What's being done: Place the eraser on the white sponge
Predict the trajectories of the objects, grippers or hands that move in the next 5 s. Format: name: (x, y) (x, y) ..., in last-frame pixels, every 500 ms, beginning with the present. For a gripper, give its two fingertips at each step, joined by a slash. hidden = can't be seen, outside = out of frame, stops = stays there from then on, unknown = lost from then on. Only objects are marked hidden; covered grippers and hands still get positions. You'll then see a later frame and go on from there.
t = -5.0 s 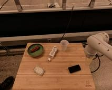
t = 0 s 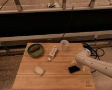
black eraser: (75, 69) (74, 68) (74, 68) (74, 68) (74, 68) (74, 67) (74, 67) (74, 67) (74, 66) stops
robot's right gripper: (82, 72)/(71, 65) (82, 71)/(71, 65) (82, 71)/(70, 66) (82, 70)/(70, 67) (82, 69)/(70, 68) (82, 69)/(70, 68) (81, 68)/(69, 69) (81, 68)/(69, 70) (80, 67)/(69, 71) (80, 67)/(70, 71) (80, 67)/(70, 72)

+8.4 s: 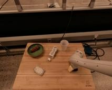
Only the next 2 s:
robot's right gripper: (80, 66)/(70, 72) (81, 66)/(71, 70) (80, 66)/(71, 71) (78, 67)/(71, 71) (75, 68)/(74, 69)

